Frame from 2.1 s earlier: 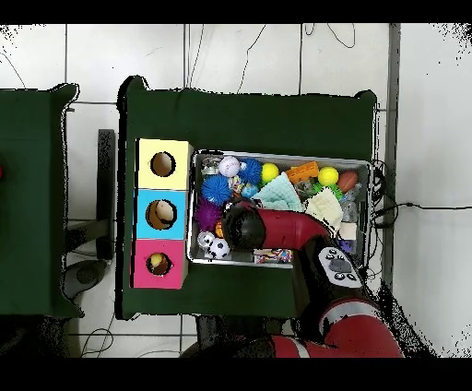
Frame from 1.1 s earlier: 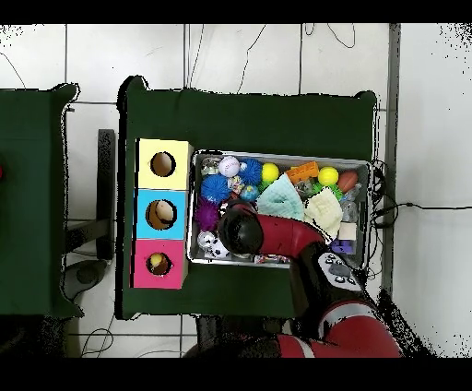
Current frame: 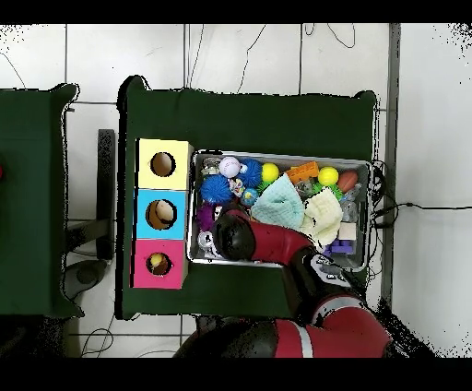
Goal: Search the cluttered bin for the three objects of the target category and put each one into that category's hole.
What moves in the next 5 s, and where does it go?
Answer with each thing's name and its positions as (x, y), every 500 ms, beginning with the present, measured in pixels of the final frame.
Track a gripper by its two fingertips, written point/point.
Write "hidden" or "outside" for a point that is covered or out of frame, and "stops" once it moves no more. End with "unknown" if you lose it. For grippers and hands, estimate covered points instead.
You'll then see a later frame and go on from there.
gripper: (230, 203)/(232, 203) (230, 204)/(232, 204) (228, 221)/(230, 221) (232, 238)/(234, 238) (236, 233)/(239, 233) (228, 228)/(231, 228) (199, 235)/(201, 235) (174, 258)/(177, 259) (164, 287)/(166, 288) (174, 282)/(177, 283) (169, 286)/(172, 287)

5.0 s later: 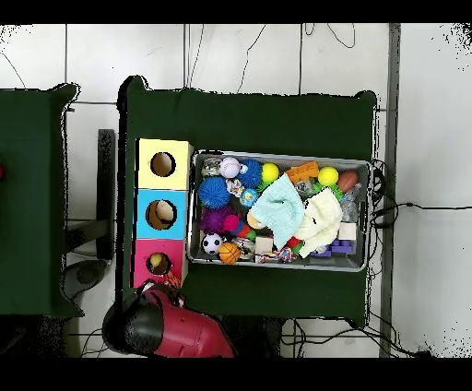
orange striped toy tiger: (169, 283) (164, 281) (162, 276) (159, 269) (158, 263) (162, 261) (162, 262) (162, 262) stops
gripper: (169, 286)/(171, 287) (162, 285)/(164, 286) (161, 280)/(163, 281) (156, 269)/(159, 270) (154, 264)/(157, 265) (157, 257)/(171, 263) (163, 254)/(177, 261) (161, 257)/(176, 264) (153, 263)/(168, 269) (164, 261)/(178, 269) (172, 259)/(185, 266)

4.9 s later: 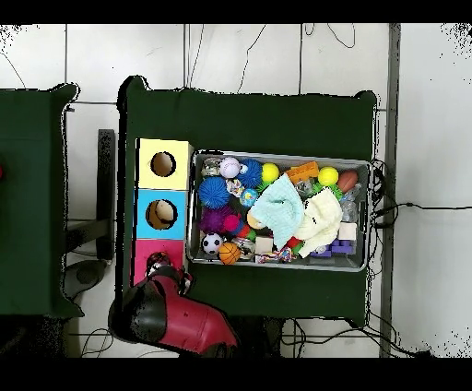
gripper: (172, 259)/(185, 266) (172, 259)/(185, 266) (168, 264)/(181, 271) (154, 282)/(168, 288) (159, 283)/(173, 291) (166, 268)/(179, 275) (167, 258)/(181, 265) (167, 259)/(180, 266) (166, 268)/(180, 275) stops

